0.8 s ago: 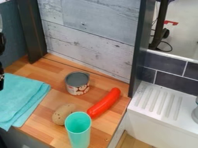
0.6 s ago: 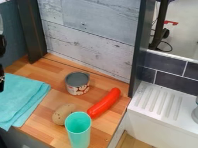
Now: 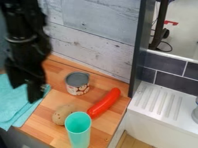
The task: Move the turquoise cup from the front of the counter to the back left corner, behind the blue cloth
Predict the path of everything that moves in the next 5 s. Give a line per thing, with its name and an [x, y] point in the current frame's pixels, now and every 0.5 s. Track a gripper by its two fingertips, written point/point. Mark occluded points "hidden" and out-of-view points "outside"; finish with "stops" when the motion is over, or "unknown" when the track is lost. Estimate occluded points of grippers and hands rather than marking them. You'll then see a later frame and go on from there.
turquoise cup: [79, 130] [79, 130] [79, 130] [79, 130] [78, 132] [66, 117] [32, 56] [33, 53] [37, 58] [41, 61] [43, 61]
black robot gripper: [17, 87]/[35, 101] [51, 96]/[67, 112] [63, 105]/[78, 121] [67, 115]/[79, 128] [68, 121]/[75, 128] [58, 107]/[62, 111] [21, 48]/[25, 52] [24, 46]/[27, 49] [29, 51]/[32, 54] [31, 54]/[37, 57] [31, 54]/[39, 56]

